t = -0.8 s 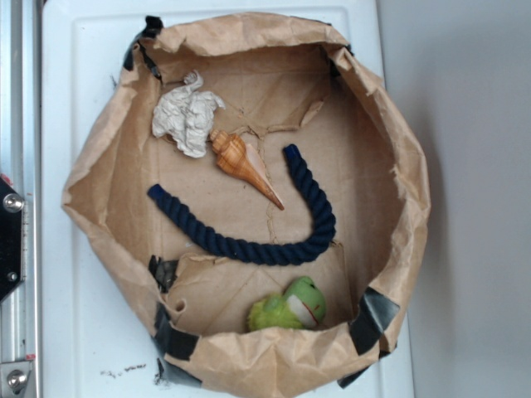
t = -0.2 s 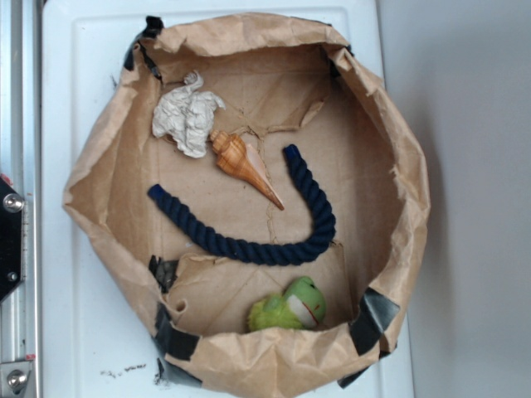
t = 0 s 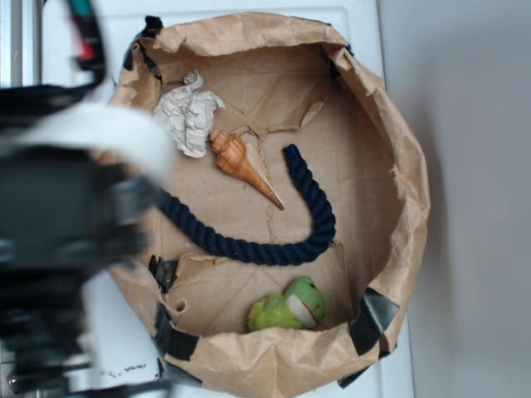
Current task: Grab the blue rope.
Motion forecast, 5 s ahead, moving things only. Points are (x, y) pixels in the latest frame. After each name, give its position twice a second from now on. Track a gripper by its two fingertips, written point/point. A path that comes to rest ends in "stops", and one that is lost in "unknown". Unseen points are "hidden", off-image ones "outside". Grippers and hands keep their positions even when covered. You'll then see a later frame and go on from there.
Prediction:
dark blue rope: (256, 219) (256, 219) (256, 219) (256, 219) (256, 219) (256, 219) (256, 219) (255, 219) (251, 219) (248, 213) (251, 206)
orange spiral seashell: (244, 165) hidden hidden (244, 165) (244, 165) (244, 165) hidden hidden hidden hidden (196, 190)
crumpled white paper: (187, 115) hidden hidden (187, 115) (187, 115) (187, 116) (183, 120) (178, 125) (178, 125) hidden hidden
black robot gripper: (87, 199)/(87, 257) (264, 187)/(263, 245) (236, 190)/(232, 248) (214, 192)/(207, 250) (214, 192)/(207, 250) (222, 191)/(216, 250) (253, 194)/(249, 255) (267, 205)/(264, 259) (259, 220)/(255, 253) (257, 218)/(253, 242) (270, 207)/(266, 232)

